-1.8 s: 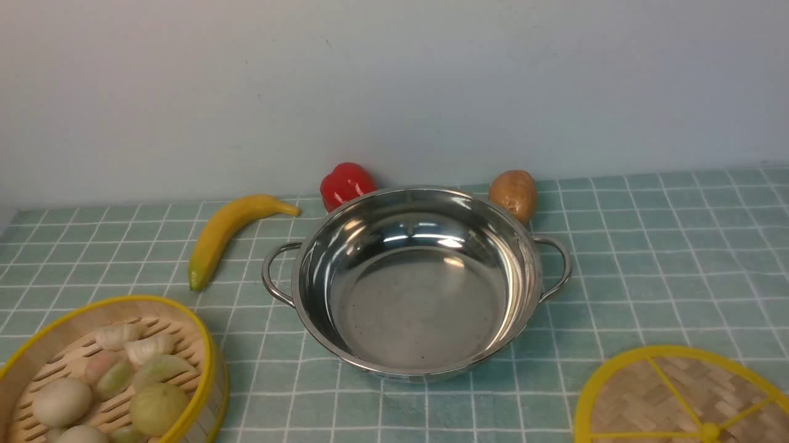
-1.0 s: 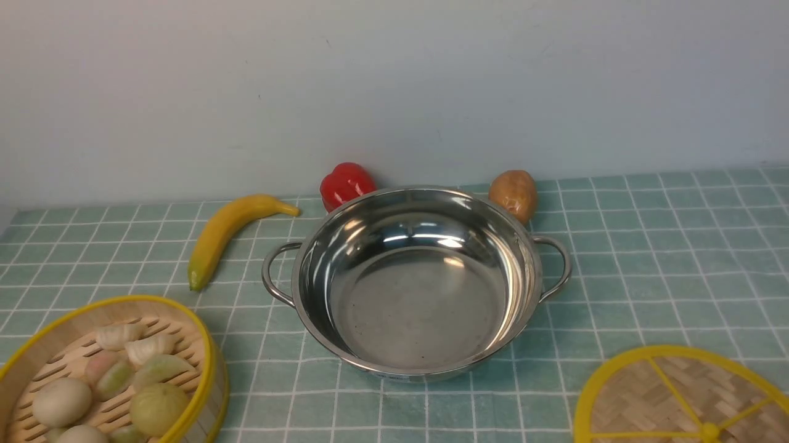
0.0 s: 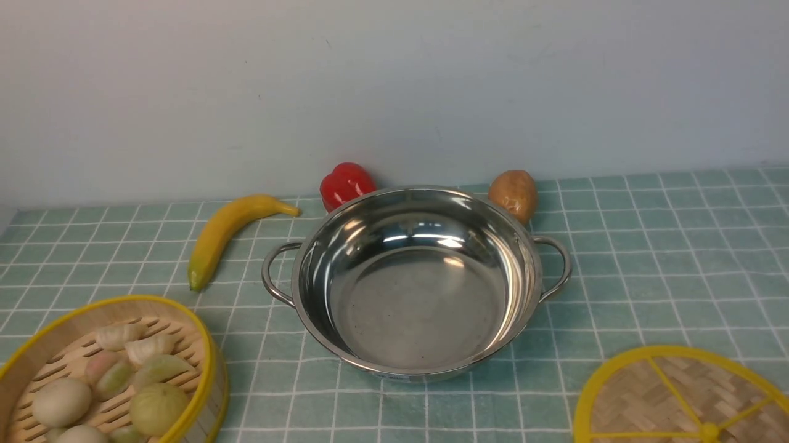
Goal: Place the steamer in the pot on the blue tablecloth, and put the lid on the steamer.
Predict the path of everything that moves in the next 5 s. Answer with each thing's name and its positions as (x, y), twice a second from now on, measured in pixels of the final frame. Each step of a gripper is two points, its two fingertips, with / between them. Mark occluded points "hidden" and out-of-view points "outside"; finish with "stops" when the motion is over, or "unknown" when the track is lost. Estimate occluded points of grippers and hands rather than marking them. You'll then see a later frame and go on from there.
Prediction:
bamboo steamer with food: (106, 388) (106, 388) (106, 388) (106, 388) (106, 388) (104, 386) (99, 366) (124, 282) (301, 188) (368, 241) (398, 268)
robot's left gripper: outside (83, 382)/(115, 386) (160, 379)/(186, 378) (195, 381)/(217, 383) (203, 383)/(225, 384) (215, 400)/(222, 400) (191, 383)/(195, 384) (201, 299)/(205, 301) (343, 250)/(345, 254) (406, 310)/(407, 314) (428, 323)/(429, 328)

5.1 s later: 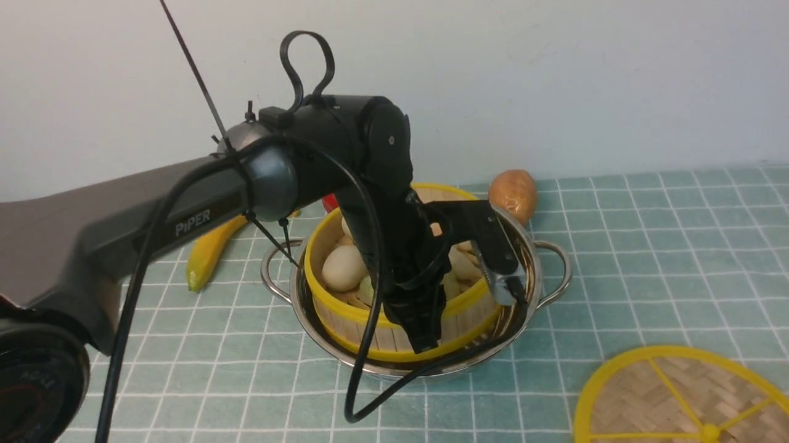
bamboo steamer with food: (403, 273) (416, 283) stops
robot's left gripper: (429, 330)/(430, 334) (443, 339)/(445, 344) (441, 324)/(452, 351) (391, 232)/(416, 271) (260, 55)/(260, 56) (141, 41)/(144, 42) (21, 412)/(28, 412) outside outside stops

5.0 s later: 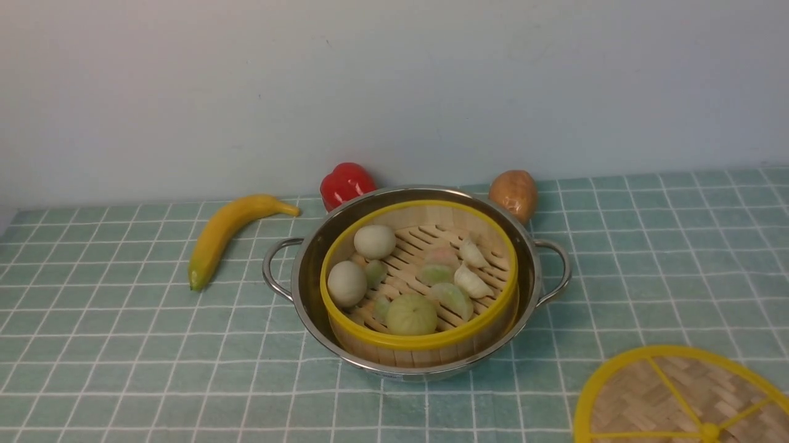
yellow-rimmed woven lid: (700, 426) (700, 426) (700, 426) (700, 426) (700, 426) (700, 426) (706, 422) (556, 261) (453, 216) (426, 228) (425, 235)
robot's right gripper: outside outside outside (738, 399)/(763, 393) (713, 422)/(735, 410) (702, 442)/(724, 432) (719, 431)/(735, 424) (623, 215)/(637, 206) (448, 206)/(457, 195) (436, 209)/(445, 198) (432, 217)/(440, 207)

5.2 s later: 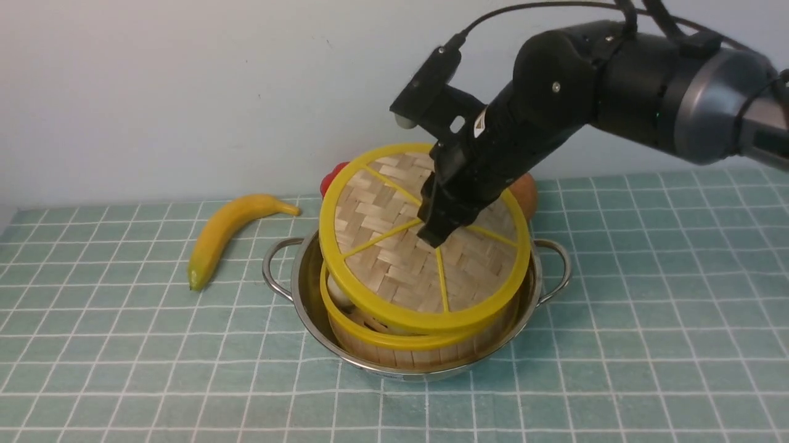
yellow-rimmed woven lid: (424, 239) (420, 256) (415, 254) (414, 253) (414, 257) (419, 258) stops
robot's right gripper: (429, 218)/(437, 207) (417, 228)/(425, 217) (409, 232)/(415, 220) (406, 236)/(412, 224) (406, 233)/(412, 221) (414, 228)/(420, 217) (415, 230)/(421, 219) (408, 238)/(431, 197) (409, 210)/(421, 188) (412, 232)/(422, 215) (408, 238)/(418, 221)

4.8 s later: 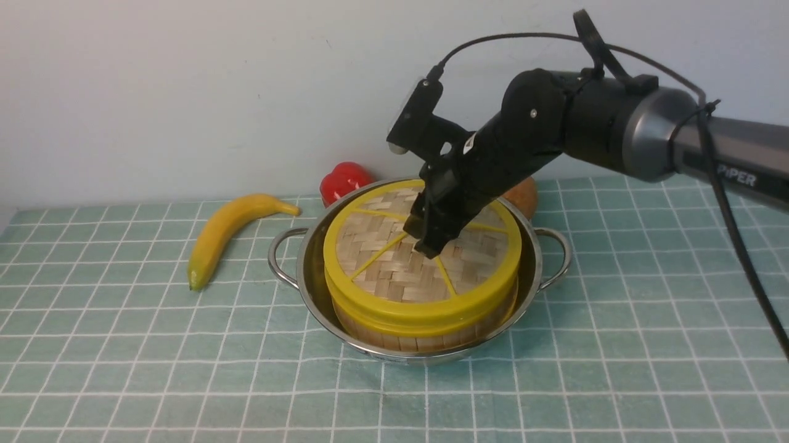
yellow-rimmed woven lid: (422, 251) (420, 254) (416, 261) (415, 262) (409, 272) (412, 267) (420, 259) stops
robot's right gripper: (410, 237)/(420, 220) (409, 234)/(416, 222) (406, 239)/(412, 227) (406, 239)/(412, 227) (397, 247)/(402, 235) (405, 239)/(410, 227) (414, 229)/(420, 218) (412, 228)/(417, 217) (418, 226)/(424, 214) (413, 233)/(419, 222) (410, 239)/(421, 215)

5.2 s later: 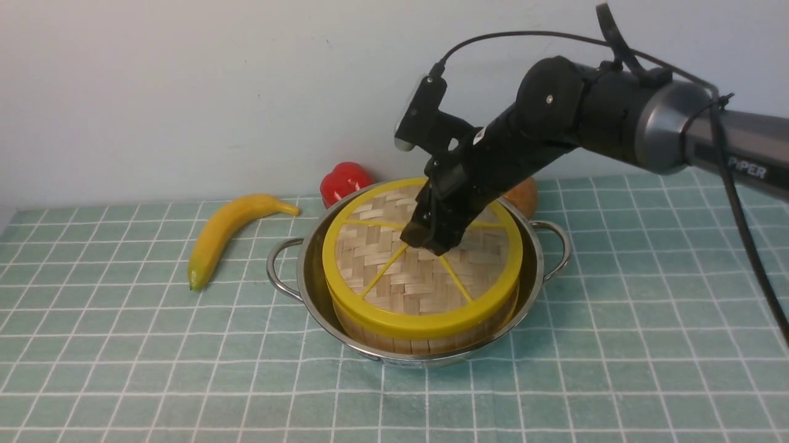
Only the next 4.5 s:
robot's right gripper: (406, 239)/(423, 207) (400, 139)/(421, 107) (479, 129)/(489, 123) (450, 238)/(459, 231) (422, 227)/(432, 218) (427, 192)/(438, 182) (468, 2)/(468, 2) (517, 27)/(519, 26) outside outside

